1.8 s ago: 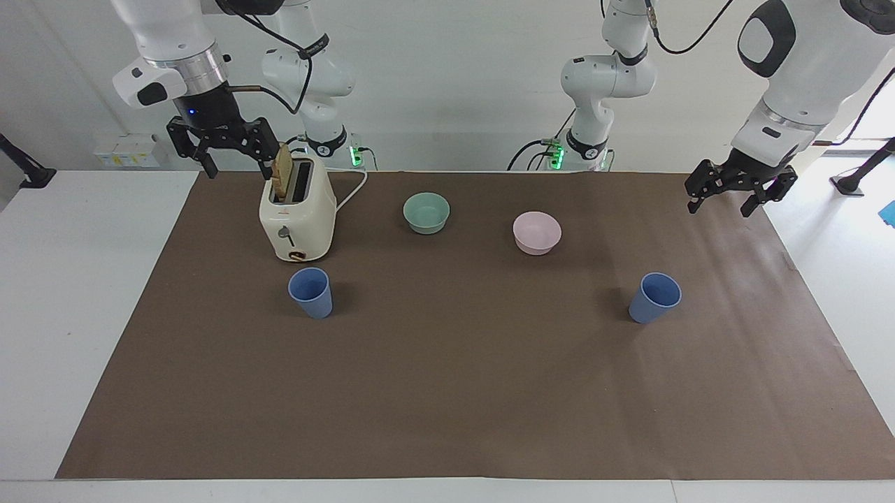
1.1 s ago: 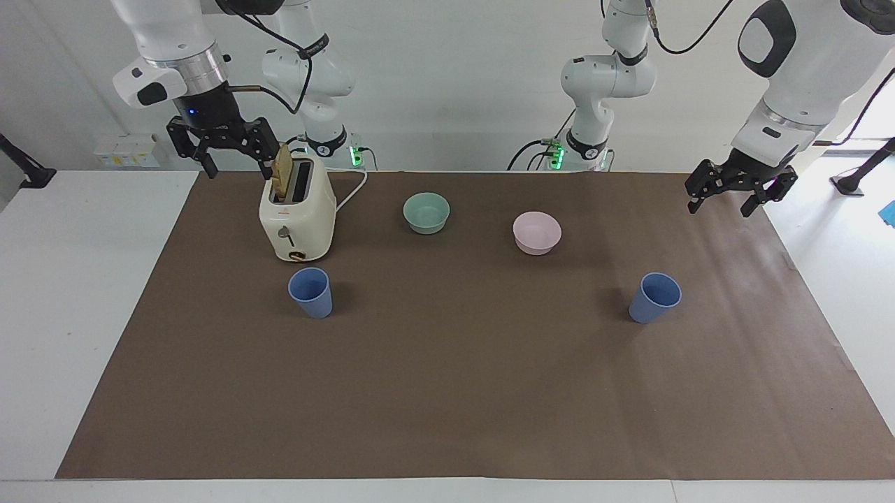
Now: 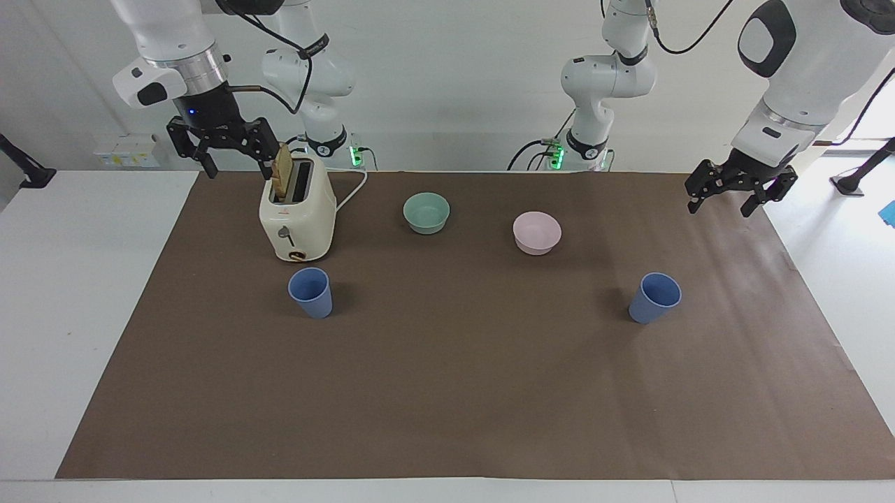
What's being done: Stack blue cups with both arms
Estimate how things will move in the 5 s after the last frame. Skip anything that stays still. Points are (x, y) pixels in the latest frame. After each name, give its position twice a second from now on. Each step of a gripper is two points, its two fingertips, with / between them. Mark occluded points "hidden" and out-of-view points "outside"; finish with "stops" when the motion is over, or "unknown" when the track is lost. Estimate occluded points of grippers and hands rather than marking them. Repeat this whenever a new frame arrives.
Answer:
blue cup: (654, 298) (654, 298) (654, 298) (654, 298) (654, 298) (653, 298) (644, 299) (588, 295) (540, 293) stops
robot's left gripper: (695, 210)/(745, 212) (695, 210)/(745, 212) (684, 229)/(732, 231) (665, 269)/(708, 271) (657, 292)/(698, 294) (662, 297)/(680, 298) (670, 300)/(672, 300) (603, 298)/(605, 298) (552, 293)/(553, 293) (540, 294)/(556, 295) (540, 287)/(580, 287)

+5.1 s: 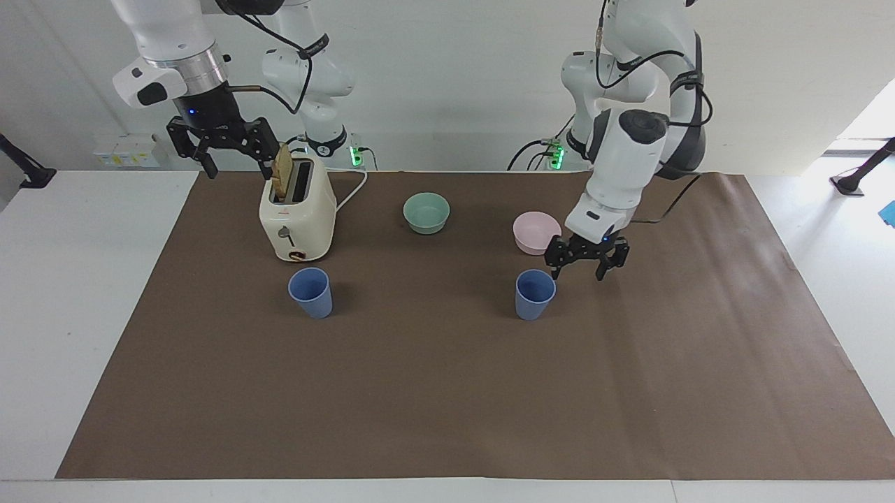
blue cup: (310, 292) (310, 292) (310, 292) (310, 292) (311, 292) (320, 289) (347, 267) (419, 250) (482, 238) (521, 249) (537, 262)
robot's left gripper: (558, 278)/(599, 278) (643, 233)/(689, 235) (671, 223)/(719, 225) (672, 219)/(720, 221) stops
robot's right gripper: (216, 175)/(267, 177) (220, 212)/(267, 214) (243, 268)/(285, 270) (262, 291)/(302, 291) (275, 298)/(300, 298) (301, 294)/(302, 293) (328, 270)/(330, 270) (400, 252)/(402, 252) (459, 237)/(461, 237) (502, 255)/(504, 254) (519, 262)/(521, 261)

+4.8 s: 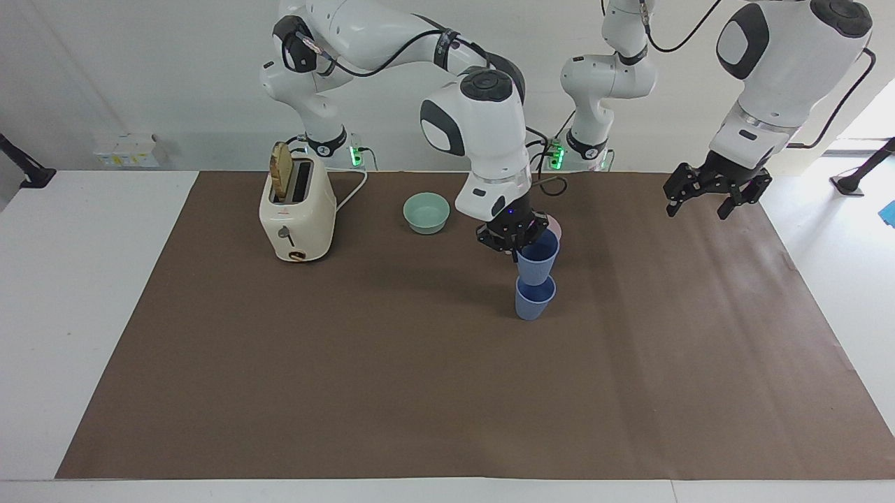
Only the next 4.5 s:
blue cup: (537, 257) (537, 268) (539, 273) (538, 284) stops
robot's right gripper: (515, 259)/(517, 259) (518, 270)/(520, 269) (521, 275)/(523, 275) (509, 279)/(529, 275) (482, 274)/(527, 268) (375, 243)/(427, 239) (275, 212)/(330, 213) (209, 201)/(262, 204) (199, 200)/(249, 205) (198, 209)/(249, 215)

